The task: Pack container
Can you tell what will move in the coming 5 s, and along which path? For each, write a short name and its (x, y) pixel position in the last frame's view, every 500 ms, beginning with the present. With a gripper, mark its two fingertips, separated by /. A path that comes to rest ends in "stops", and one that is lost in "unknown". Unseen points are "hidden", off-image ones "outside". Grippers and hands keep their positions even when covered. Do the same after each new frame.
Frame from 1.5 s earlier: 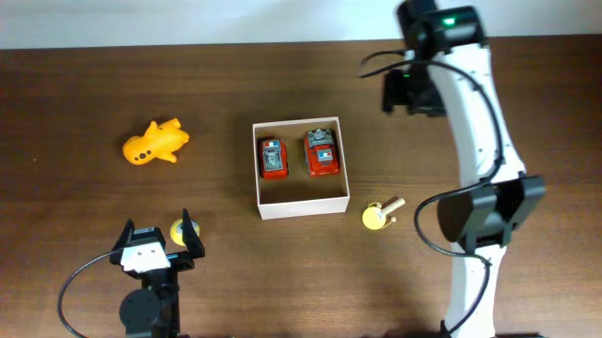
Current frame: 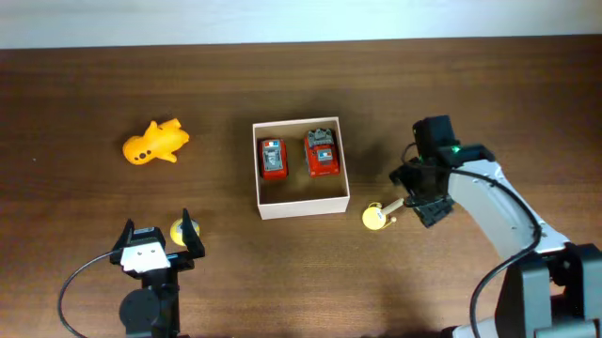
yellow rattle drum with wooden handle: (379, 215) (379, 215) (379, 215) (379, 215) (379, 215) (379, 215) (380, 216) (377, 212) (376, 211) (380, 188) (389, 159)
robot's right gripper: (398, 184)/(421, 215) (378, 186)/(394, 214) (383, 187)/(398, 212) (389, 187)/(403, 209) (388, 189)/(401, 209) (387, 190)/(400, 209) (390, 196)/(396, 204) (392, 198)/(394, 202) (392, 198)/(394, 201) (387, 176)/(390, 179) (396, 136)/(400, 138)

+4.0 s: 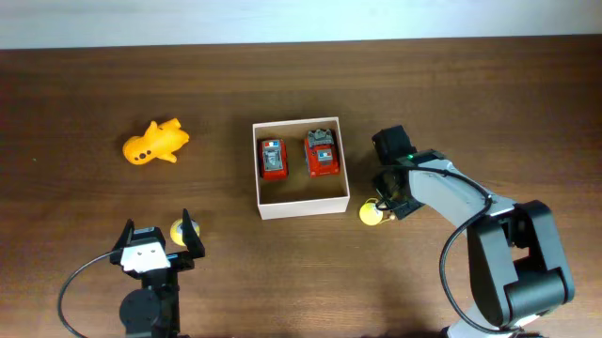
yellow rattle drum with wooden handle: (376, 211) (380, 188) (389, 159) (381, 137) (344, 106) (300, 142) (298, 146) stops
robot's right gripper: (392, 198)/(394, 201) (387, 176)/(390, 179) (396, 136)/(400, 138) (384, 112)/(388, 113) (340, 109)/(345, 110) (309, 109)/(314, 110) (285, 136)/(291, 136) (295, 136)/(314, 136) (304, 132)/(323, 133) stops

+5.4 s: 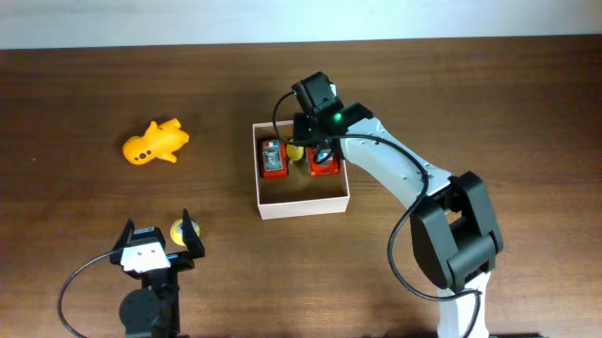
robot's right gripper: (302, 130)/(317, 131) (304, 130)/(314, 131) (305, 131)/(313, 131) (298, 131)/(306, 131) (282, 148)/(290, 148) (287, 146)/(295, 146) (287, 132)/(300, 131) (357, 76)/(397, 79) (441, 79)/(487, 92) (438, 93)/(483, 106) (438, 93)/(483, 106)

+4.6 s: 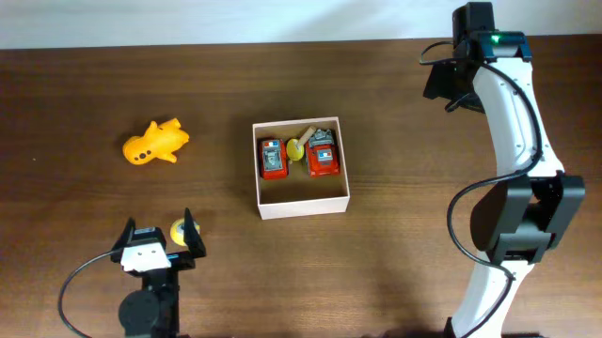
orange rubber animal toy: (155, 143) (155, 143) (155, 143) (155, 143) (155, 143) (155, 143) (156, 140) (159, 139) (162, 142) (164, 142) (159, 129)
robot's left gripper: (135, 217)/(185, 209) (131, 204)/(186, 199) (158, 180)/(206, 178) (187, 172)/(226, 167) (101, 133)/(151, 132) (123, 133)/(165, 131) (134, 141)/(163, 129) (140, 130)/(165, 118) (147, 128)/(164, 119) (156, 126)/(158, 125) (151, 114)/(153, 113)

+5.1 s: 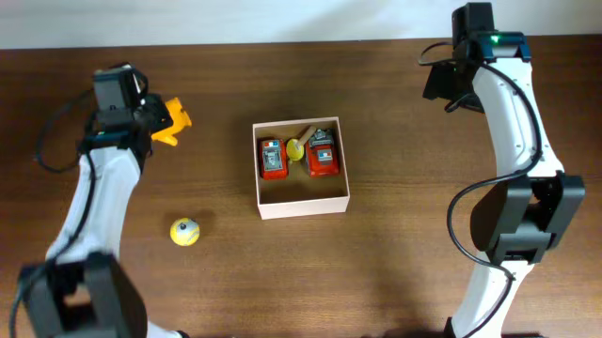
orange rubber animal toy: (157, 125) (217, 124) (291, 152) (306, 169) (314, 179) stops
robot's left gripper: (149, 108)/(150, 107) (214, 104)/(215, 104) (288, 128)/(290, 128) (320, 159)/(321, 159) (315, 159)/(317, 159) (305, 160)/(325, 162) (303, 153)/(335, 156) (300, 157)/(329, 164) (293, 165)/(317, 169) (299, 168)/(321, 172) (302, 170)/(323, 174)

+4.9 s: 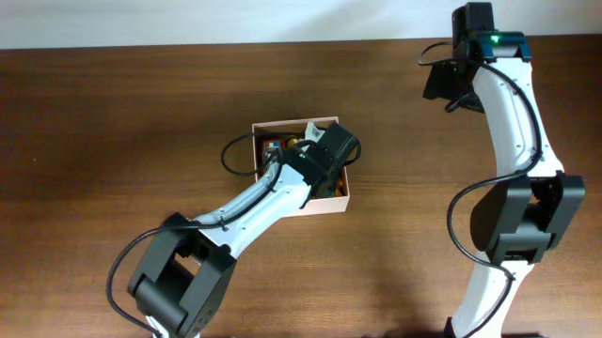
yellow ball with a face: hidden (184, 232) hidden (184, 232) (184, 232) (184, 232) (184, 232) (184, 232) (187, 231) (188, 226) (183, 206)
robot's left gripper: (300, 173)/(322, 177) (316, 146)/(338, 152) (290, 127)/(328, 134) (181, 153)/(236, 149) (181, 213)/(229, 203) (164, 241)/(209, 230) (157, 220)/(200, 210) (166, 235)/(208, 225) (180, 241)/(205, 235) (183, 235)/(201, 231) (177, 211)/(196, 206)

